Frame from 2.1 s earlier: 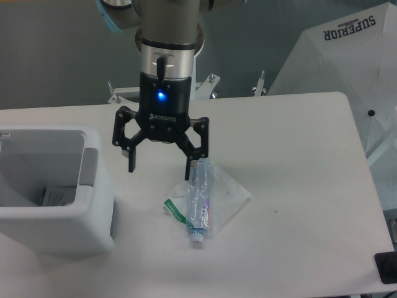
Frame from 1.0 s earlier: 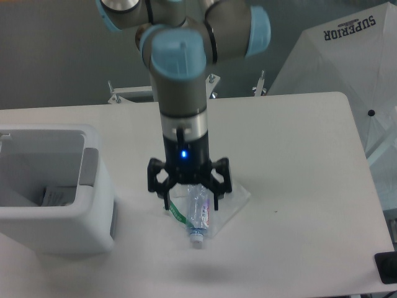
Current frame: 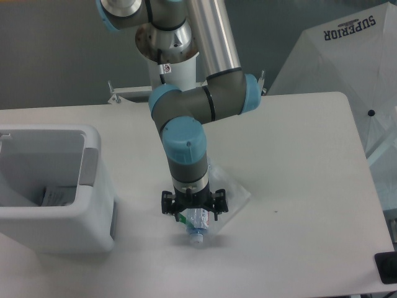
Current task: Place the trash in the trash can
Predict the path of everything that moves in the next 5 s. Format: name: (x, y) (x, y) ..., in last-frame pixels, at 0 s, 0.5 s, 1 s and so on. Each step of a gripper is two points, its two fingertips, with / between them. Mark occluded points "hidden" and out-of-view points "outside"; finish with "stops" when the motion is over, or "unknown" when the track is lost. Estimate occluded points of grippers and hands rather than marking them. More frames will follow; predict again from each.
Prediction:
clear plastic bottle: (199, 199) (199, 199) (199, 199) (199, 199) (199, 199) (198, 199) (198, 196) (210, 196) (185, 181) (94, 166) (26, 175)
gripper: (215, 217)/(180, 218) (213, 220)/(179, 220) (214, 222)/(180, 223) (213, 225)/(180, 225) (212, 225)/(182, 226) (209, 225)/(186, 225) (212, 223)/(188, 223) (231, 221)/(200, 225) (207, 211)/(164, 212) (111, 182)/(62, 175) (15, 206)/outside

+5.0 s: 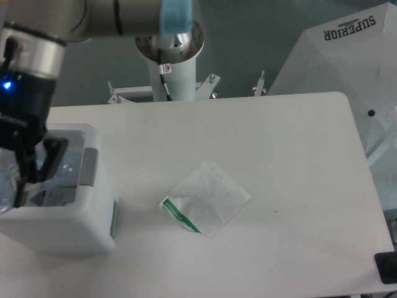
clear plastic bottle: (26, 175) (31, 189) (40, 198) stops
gripper: (15, 206)/outside (18, 204)/outside (125, 188)/(70, 182) (197, 171)/(156, 176) (205, 188)/(170, 190) (195, 199)/(164, 196) (182, 203)/(153, 197) (180, 206)/(153, 197) (187, 210)/(160, 200) (190, 210)/(166, 202) (179, 208)/(179, 208)

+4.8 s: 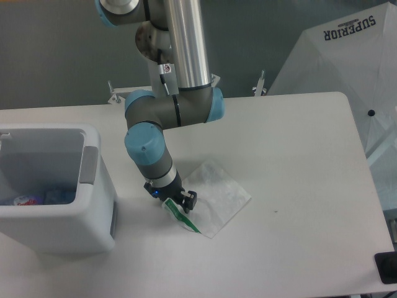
white plastic wrapper with green stripe: (207, 199) (210, 199) (193, 182) (176, 165) (125, 143) (61, 131) (30, 148) (21, 169) (26, 177) (32, 185) (37, 192)
gripper: (185, 209)/(175, 206) (180, 208)/(180, 208) (199, 202)/(199, 202) (182, 160)/(182, 160) (117, 77)/(117, 77) (35, 99)/(35, 99) (7, 118)/(7, 118) outside (13, 176)/(13, 176) (26, 182)/(23, 181) (54, 166)/(3, 151)

